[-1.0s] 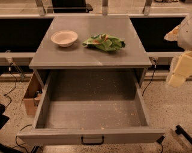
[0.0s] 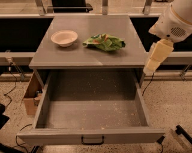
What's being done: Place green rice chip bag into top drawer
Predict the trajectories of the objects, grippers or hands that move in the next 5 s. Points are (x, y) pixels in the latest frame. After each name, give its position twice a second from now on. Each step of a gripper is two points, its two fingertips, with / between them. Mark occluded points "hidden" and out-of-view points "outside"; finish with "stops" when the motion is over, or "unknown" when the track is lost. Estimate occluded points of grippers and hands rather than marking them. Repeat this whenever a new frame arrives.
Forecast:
green rice chip bag: (105, 42) (105, 42) (105, 42) (105, 43) (104, 43) (102, 44) (102, 44) (102, 43) (105, 39) (107, 44) (104, 67)
robot gripper: (147, 74)/(149, 31) (133, 65)/(136, 31) (118, 57)/(122, 31) (108, 52)/(111, 33) (104, 52)/(108, 36) (102, 51)/(105, 39) (102, 50)/(105, 40) (103, 47)/(105, 38) (106, 40)/(107, 33) (109, 45)/(110, 37) (108, 68)/(108, 61)

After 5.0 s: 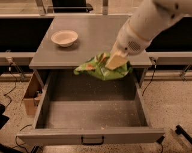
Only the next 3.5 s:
green rice chip bag: (104, 67) (105, 86) (104, 91) (105, 102) (105, 113) stops
robot gripper: (108, 68)/(108, 61) (108, 87)/(108, 80) (107, 92)/(107, 85) (106, 95)/(107, 84) (105, 99)/(106, 83) (113, 97)/(114, 71) (120, 94)/(122, 60) (125, 93)/(127, 53)

